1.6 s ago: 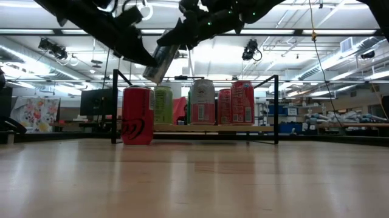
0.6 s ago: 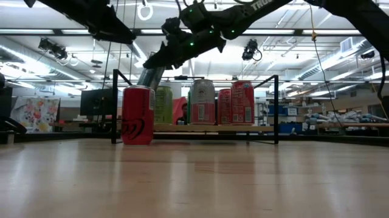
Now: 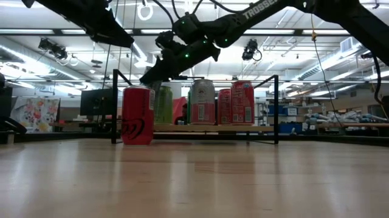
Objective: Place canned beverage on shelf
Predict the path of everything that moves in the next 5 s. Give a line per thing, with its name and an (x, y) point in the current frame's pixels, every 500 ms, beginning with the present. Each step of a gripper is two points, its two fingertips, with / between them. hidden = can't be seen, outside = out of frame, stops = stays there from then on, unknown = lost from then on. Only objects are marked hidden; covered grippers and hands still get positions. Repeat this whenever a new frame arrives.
robot's left gripper: (132, 46)/(134, 42) (131, 47)/(134, 42) (133, 50)/(136, 46) (132, 52)/(135, 47) (130, 55)/(133, 51) (130, 56)/(133, 51) (131, 57)/(137, 53) (136, 70)/(145, 72) (137, 70)/(145, 72) (137, 69)/(145, 72) (138, 64)/(146, 67)
robot's right gripper: (140, 78)/(143, 80) (141, 81)/(144, 84) (141, 82)/(144, 85) (138, 72)/(142, 75) (145, 74)/(147, 76) (148, 71)/(151, 72) (156, 77)/(158, 77) (155, 83)/(158, 82) (155, 82)/(158, 80) (156, 81)/(158, 79) (162, 68)/(165, 67)

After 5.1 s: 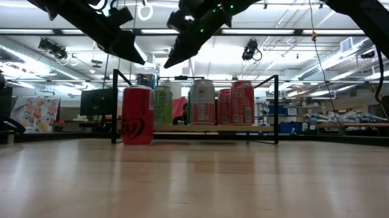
red Coca-Cola can: (138, 115) (138, 115) (138, 115) (138, 115) (138, 115) (143, 102) (161, 56) (188, 33) (210, 23) (218, 20) (218, 19)
robot's left gripper: (137, 61)/(146, 64) (135, 48)/(130, 36) (106, 84)/(99, 72) (101, 102)/(95, 99) (94, 116)/(88, 119) (98, 120)/(91, 124) (124, 101)/(125, 103) (149, 67)/(149, 75) (165, 22)/(170, 29) (191, 13)/(200, 22) (191, 19)/(202, 26)
robot's right gripper: (163, 66)/(164, 67) (161, 52)/(156, 57) (145, 71)/(142, 72) (132, 77)/(133, 80) (131, 99)/(134, 100) (137, 95)/(139, 96) (154, 28)/(154, 40) (192, 7)/(190, 34) (220, 4)/(220, 34) (226, 1)/(224, 32) (226, 2)/(225, 33)

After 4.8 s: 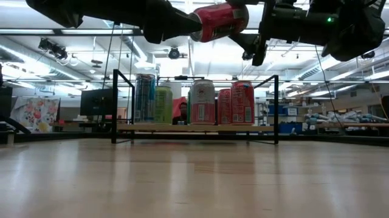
red Coca-Cola can: (219, 21) (217, 16) (216, 11) (215, 7) (214, 9) (214, 10) (214, 10) (210, 9) (204, 11) (135, 127) (109, 130)
robot's left gripper: (191, 18)/(202, 26) (193, 17)/(203, 23) (192, 24)/(204, 27) (204, 17)/(217, 24) (201, 13)/(214, 19) (199, 17)/(212, 23) (199, 20)/(211, 26) (198, 19)/(210, 25) (189, 15)/(202, 18) (180, 74)/(183, 71) (125, 104)/(110, 102)
robot's right gripper: (227, 1)/(224, 32) (227, 3)/(226, 33) outside/(228, 25) outside/(219, 19) outside/(221, 17) outside/(218, 20) outside/(217, 25) outside/(213, 22) outside/(224, 21) (221, 37)/(223, 66) (230, 42)/(227, 71)

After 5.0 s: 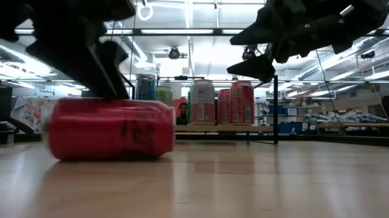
red Coca-Cola can: (109, 130) (115, 129) (121, 129) (127, 129) (144, 106) (202, 55) (207, 53) (209, 41) (210, 31) (211, 25) (214, 26)
robot's left gripper: (125, 104)/(110, 102) (134, 103)/(127, 110) (128, 126)/(125, 127) (124, 132)/(121, 130) (137, 119)/(133, 120) (203, 69)/(201, 55) (211, 65)/(200, 45) (214, 55)/(205, 40) (216, 42)/(206, 26) (217, 30)/(206, 14) (218, 32)/(211, 18)
robot's right gripper: (230, 42)/(227, 71) (239, 47)/(231, 76) (244, 47)/(232, 74) (253, 49)/(236, 76) (251, 51)/(233, 72) (261, 41)/(239, 51) (237, 25)/(226, 34) outside/(215, 19) outside/(203, 19) outside/(201, 13) (201, 1)/(204, 18)

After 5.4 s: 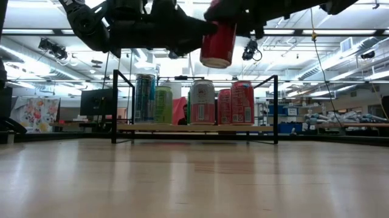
red Coca-Cola can: (219, 33) (223, 51) (225, 59) (220, 68) (218, 70) (217, 72) (214, 74) (209, 68) (211, 68) (217, 68) (218, 67)
robot's left gripper: (215, 39)/(217, 27) (203, 62)/(216, 60) (204, 77)/(221, 74) (207, 85)/(225, 84) (208, 88)/(222, 88) (211, 95)/(220, 97) (214, 104)/(203, 93) (209, 100)/(188, 82) (211, 98)/(193, 82) (206, 89)/(189, 76) (186, 72)/(177, 67)
robot's right gripper: (204, 14)/(213, 28) (212, 39)/(228, 52) (212, 34)/(229, 50) (204, 48)/(224, 66) (201, 47)/(221, 65) (192, 31)/(209, 53) (194, 41)/(200, 61) (203, 53)/(202, 66) (209, 54)/(207, 68) (212, 50)/(210, 65) (218, 53)/(213, 68)

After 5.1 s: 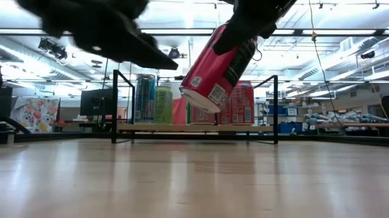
red Coca-Cola can: (218, 67) (190, 60) (173, 62) (169, 66) (166, 86) (171, 95) (174, 99) stops
robot's left gripper: (180, 68)/(167, 62) (139, 59)/(120, 60) (125, 80)/(100, 80) (112, 66)/(86, 54) (115, 67)/(94, 54) (115, 67)/(94, 55) (114, 71)/(93, 57) stops
robot's right gripper: (215, 53)/(212, 69) (183, 46)/(186, 61) (167, 56)/(172, 66) (166, 60)/(172, 69) (158, 78)/(164, 83) (167, 89)/(171, 93) (168, 96)/(173, 98) (165, 97)/(174, 100) (162, 94)/(175, 97) (161, 91)/(178, 97) (164, 83)/(175, 89)

